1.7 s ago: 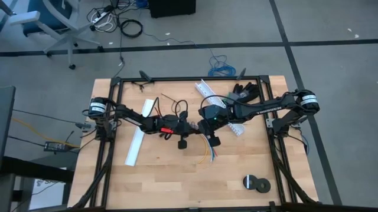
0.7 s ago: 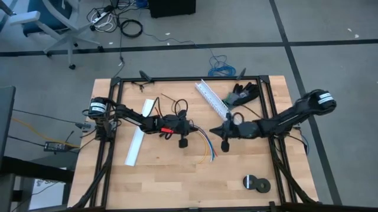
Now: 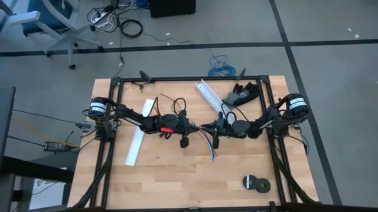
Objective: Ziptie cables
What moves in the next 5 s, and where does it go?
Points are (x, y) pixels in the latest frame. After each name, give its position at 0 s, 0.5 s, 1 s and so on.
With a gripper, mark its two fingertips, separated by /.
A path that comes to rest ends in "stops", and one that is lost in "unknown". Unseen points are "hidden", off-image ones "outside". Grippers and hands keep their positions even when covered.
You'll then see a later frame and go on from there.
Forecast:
robot's right gripper: (201, 127)/(201, 126) (197, 128)/(197, 126) (197, 126)/(197, 126) (197, 125)/(197, 125) (196, 125)/(196, 125) (197, 122)/(197, 122) (201, 115)/(201, 115) (206, 127)/(206, 127) (198, 129)/(198, 125) (197, 126)/(197, 125) (196, 124)/(196, 124)

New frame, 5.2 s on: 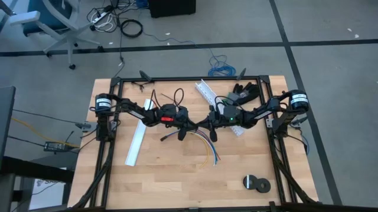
robot's left gripper: (198, 126)/(198, 128) (198, 128)/(198, 131) (194, 126)/(194, 129) (196, 126)/(196, 128) (188, 121)/(188, 121) (192, 125)/(192, 125) (197, 129)/(197, 129) (193, 128)/(195, 129) (193, 124)/(196, 126) (193, 125)/(194, 126) (191, 128)/(191, 128)
robot's right gripper: (196, 124)/(196, 124) (196, 121)/(196, 121) (196, 122)/(196, 122) (196, 118)/(196, 118) (196, 120)/(196, 120) (196, 118)/(196, 118) (195, 121)/(195, 121) (192, 121)/(192, 121) (191, 120)/(191, 120) (191, 119)/(191, 119) (190, 117)/(190, 117)

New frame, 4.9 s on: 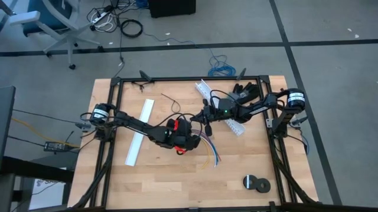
black zip tie: (190, 128) (190, 127) (190, 127) (190, 127) (190, 127) (190, 127) (190, 127) (189, 125) (189, 122) stops
robot's right gripper: (190, 119)/(190, 119) (190, 116)/(190, 116) (190, 118)/(190, 118) (190, 120)/(190, 120) (190, 120)/(190, 120) (190, 120)/(190, 120) (190, 120)/(190, 120) (190, 115)/(190, 115) (190, 107)/(190, 107) (191, 99)/(191, 99) (190, 106)/(190, 106)

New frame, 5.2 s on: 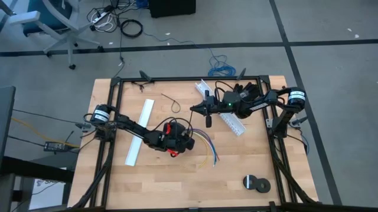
black zip tie: (190, 121) (193, 123) (197, 127) (197, 127) (195, 125) (187, 141) (188, 149) stops
robot's left gripper: (186, 128)/(191, 131) (179, 118)/(185, 122) (158, 103)/(165, 106) (152, 107)/(159, 109) (149, 103)/(156, 106) (147, 107)/(153, 109) (147, 106)/(152, 109) (151, 107)/(154, 109) (158, 106)/(160, 109) stops
robot's right gripper: (190, 108)/(190, 108) (195, 110)/(195, 110) (201, 113)/(201, 113) (199, 116)/(199, 113) (200, 105)/(202, 97) (209, 89)/(213, 83) (191, 99)/(192, 94) (179, 101)/(180, 96) (174, 104)/(175, 100) (175, 104)/(176, 101) (178, 103)/(180, 101)

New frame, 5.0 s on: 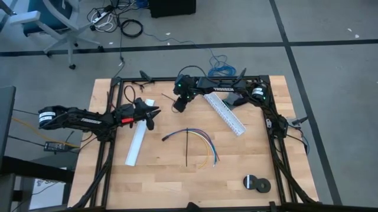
black zip tie: (173, 104) (173, 104) (178, 104) (178, 106) (179, 109) (180, 114) (182, 118) (187, 119) (186, 114) (190, 119) (184, 126)
robot's left gripper: (159, 108)/(161, 111) (160, 109)/(162, 112) (161, 111)/(162, 114) (161, 112)/(162, 115) (161, 113)/(162, 115) (161, 114)/(162, 117) (161, 114)/(162, 117) (161, 114)/(162, 117) (162, 116)/(163, 119) (162, 120)/(163, 123) (166, 116)/(167, 119)
robot's right gripper: (178, 103)/(180, 101) (178, 107)/(182, 104) (176, 111)/(179, 107) (176, 113)/(179, 109) (178, 127)/(179, 124) (181, 114)/(183, 111) (184, 117)/(186, 114) (186, 114)/(186, 114) (181, 110)/(181, 110) (193, 115)/(193, 115) (178, 122)/(178, 122)

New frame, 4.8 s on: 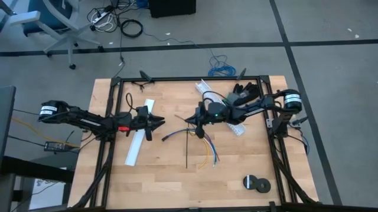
multicolored cable bundle: (200, 138) (200, 138) (200, 138) (200, 138) (200, 138) (200, 138) (200, 138) (200, 138) (202, 138) (208, 137) (214, 137)
black zip tie: (187, 148) (187, 148) (187, 148) (187, 148) (187, 148) (187, 148) (187, 148) (187, 148) (189, 147) (194, 146) (201, 143)
black zip tie: (188, 124) (178, 128) (174, 125) (173, 124) (173, 124) (169, 124) (165, 125) (166, 128) (167, 129) (168, 128) (168, 124)
robot's left gripper: (164, 119)/(165, 122) (169, 116)/(171, 121) (170, 114)/(172, 120) (172, 115)/(174, 121) (174, 114)/(174, 115) (174, 115)/(174, 116) (166, 118)/(166, 118) (166, 121)/(166, 121) (167, 121)/(167, 121) (170, 121)/(170, 121) (169, 114)/(169, 114)
robot's right gripper: (185, 121)/(185, 121) (173, 122)/(173, 122) (172, 119)/(172, 119) (172, 119)/(172, 119) (173, 120)/(173, 120) (175, 123)/(175, 122) (180, 132)/(179, 127) (178, 134)/(177, 130) (185, 130)/(185, 130) (196, 126)/(196, 126) (203, 124)/(203, 124)

